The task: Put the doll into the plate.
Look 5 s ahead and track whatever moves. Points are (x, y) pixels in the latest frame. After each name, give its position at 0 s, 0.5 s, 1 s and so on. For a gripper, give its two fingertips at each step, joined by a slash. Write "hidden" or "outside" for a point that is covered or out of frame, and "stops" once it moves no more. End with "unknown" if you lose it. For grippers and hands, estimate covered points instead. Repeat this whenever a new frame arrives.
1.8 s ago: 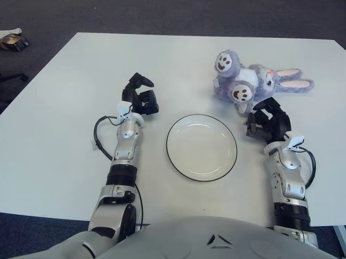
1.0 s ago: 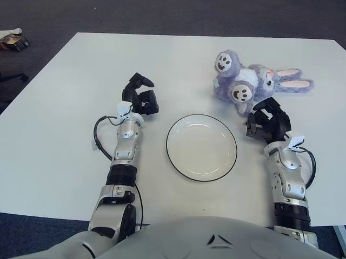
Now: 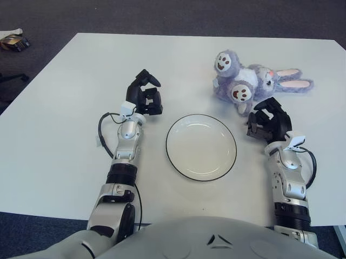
left gripper: (157, 92)/(160, 86) (161, 94)/(165, 87) (170, 100)/(171, 81) (179, 107)/(176, 75) (187, 108)/(180, 68) (196, 107)/(183, 62) (203, 104)/(185, 54) (206, 88)/(188, 42) (206, 76)/(188, 37) (206, 73)/(188, 38) (209, 73)/(191, 36)
right gripper: (251, 113)/(255, 108) (262, 112)/(265, 108) (270, 107)/(274, 103) (278, 102)/(282, 98) (280, 101)/(284, 97) (280, 102)/(283, 98) (281, 101)/(284, 97) (284, 96)/(288, 91) (293, 87)/(296, 84) (310, 77)/(312, 73) (317, 72)/(319, 68)

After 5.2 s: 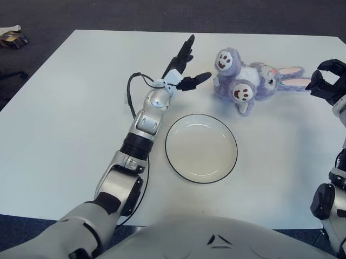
left gripper: (211, 74)/(194, 35) (220, 86)/(208, 36) (228, 92)/(228, 44) (231, 94)/(232, 50) (233, 87)/(238, 49) (231, 81)/(236, 47) (229, 75)/(232, 48) (232, 71)/(231, 49) (234, 68)/(231, 49) (233, 73)/(235, 50) (234, 80)/(241, 52)
right gripper: (316, 71)/(318, 67) (312, 71)/(314, 68) (306, 71)/(307, 67) (290, 88)/(302, 67) (287, 91)/(299, 70) (284, 92)/(297, 69) (283, 94)/(296, 71) stops

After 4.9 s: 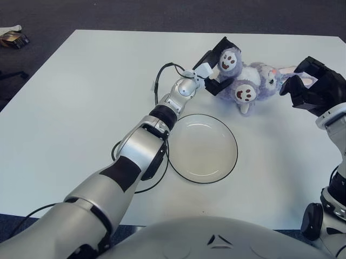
purple plush rabbit: (254, 80) (255, 81) (255, 81) (254, 81) (253, 81) (250, 81) (246, 80) (242, 79) stops
left gripper: (234, 79)/(241, 52) (236, 82)/(244, 52) (236, 81)/(244, 51) (235, 75)/(239, 51) (233, 70)/(234, 50) (230, 65)/(230, 47) (228, 61)/(227, 44) (230, 55)/(228, 37) (230, 52)/(228, 33) stops
right gripper: (280, 94)/(294, 72) (282, 93)/(297, 71) (283, 93)/(298, 70) (282, 93)/(298, 70) (283, 95)/(299, 72) (284, 96)/(299, 73) (286, 95)/(299, 73) (292, 89)/(301, 68) (288, 76)/(295, 63) (282, 70)/(286, 57) (274, 77)/(275, 53)

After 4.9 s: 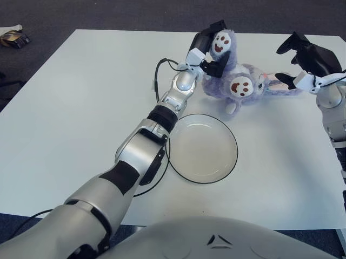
purple plush rabbit: (241, 79) (238, 80) (238, 80) (238, 80) (239, 83) (239, 84) (240, 85) stops
right gripper: (275, 75)/(277, 52) (269, 84)/(268, 57) (262, 94)/(256, 64) (256, 98)/(246, 70) (254, 101)/(247, 80) (252, 95)/(248, 83) (255, 90)/(252, 83) (256, 87)/(252, 71) (258, 85)/(254, 63) (261, 84)/(258, 57) (265, 87)/(261, 53)

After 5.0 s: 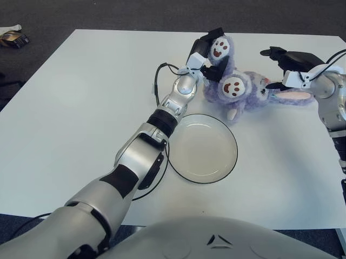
purple plush rabbit: (242, 86) (242, 86) (236, 90) (232, 91) (231, 90) (231, 89) (229, 89) (228, 89) (226, 90) stops
left gripper: (228, 56)/(225, 39) (228, 56)/(225, 39) (227, 56)/(224, 39) (226, 56)/(223, 39) (226, 56)/(222, 38) (225, 56)/(221, 39) (223, 56)/(219, 39) (220, 57)/(216, 40) (217, 57)/(213, 41) (214, 57)/(210, 40) (212, 57)/(208, 41)
right gripper: (265, 87)/(261, 53) (269, 98)/(260, 64) (256, 101)/(248, 77) (249, 98)/(243, 84) (247, 94)/(244, 84) (246, 92)/(245, 83) (248, 92)/(248, 80) (253, 91)/(254, 74) (257, 90)/(262, 65) (259, 88)/(266, 57) (255, 90)/(263, 57)

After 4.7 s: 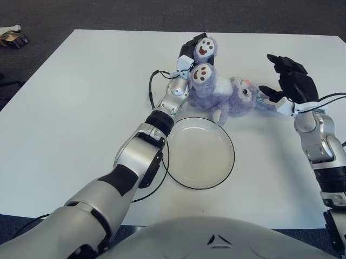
right gripper: (259, 87)/(267, 55) (253, 93)/(260, 59) (247, 98)/(254, 63) (245, 99)/(251, 65) (244, 99)/(248, 67) (242, 97)/(245, 67) (241, 99)/(243, 70) (239, 102)/(241, 75) (238, 105)/(240, 78) (240, 107)/(242, 80) (242, 109)/(243, 82)

